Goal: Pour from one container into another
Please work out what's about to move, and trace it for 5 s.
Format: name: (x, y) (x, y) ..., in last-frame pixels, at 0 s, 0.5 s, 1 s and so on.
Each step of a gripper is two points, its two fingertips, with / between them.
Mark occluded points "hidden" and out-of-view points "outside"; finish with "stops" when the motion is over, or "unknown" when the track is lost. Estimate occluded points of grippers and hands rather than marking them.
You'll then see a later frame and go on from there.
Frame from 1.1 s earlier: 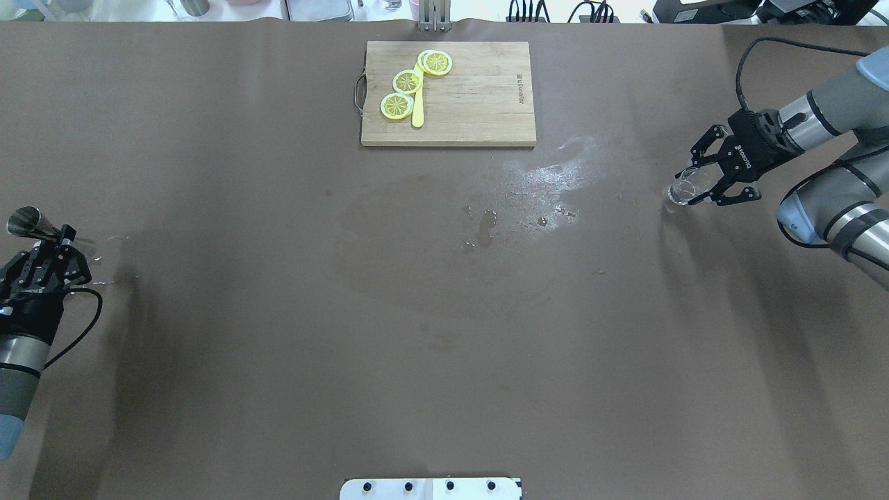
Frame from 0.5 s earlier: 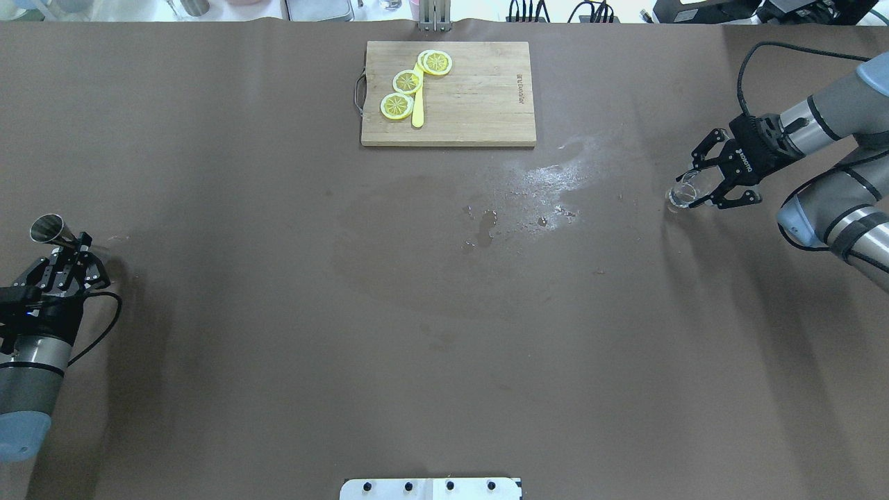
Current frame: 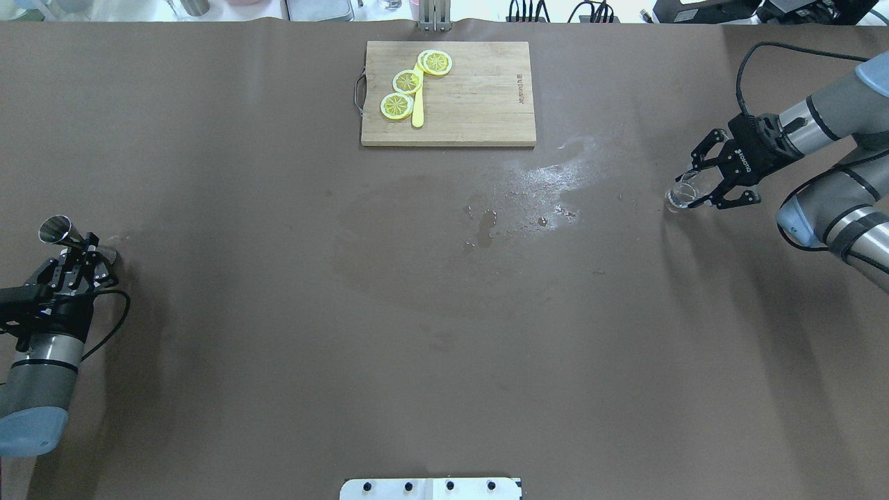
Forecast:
robot's left gripper: (89, 233)/(100, 232) (73, 238)/(114, 234) (58, 241)/(112, 234) (33, 237)/(88, 230) (16, 231)/(77, 224) (108, 209)/(169, 202) (142, 149)/(203, 156) (14, 100)/(72, 99) outside outside outside
robot's right gripper: (701, 210)/(690, 187) (705, 215)/(689, 182) (707, 216)/(686, 174) (688, 210)/(668, 167) (659, 195)/(646, 153) (648, 139)/(655, 98) (699, 96)/(720, 60) (776, 98)/(809, 71) (859, 121)/outside outside outside

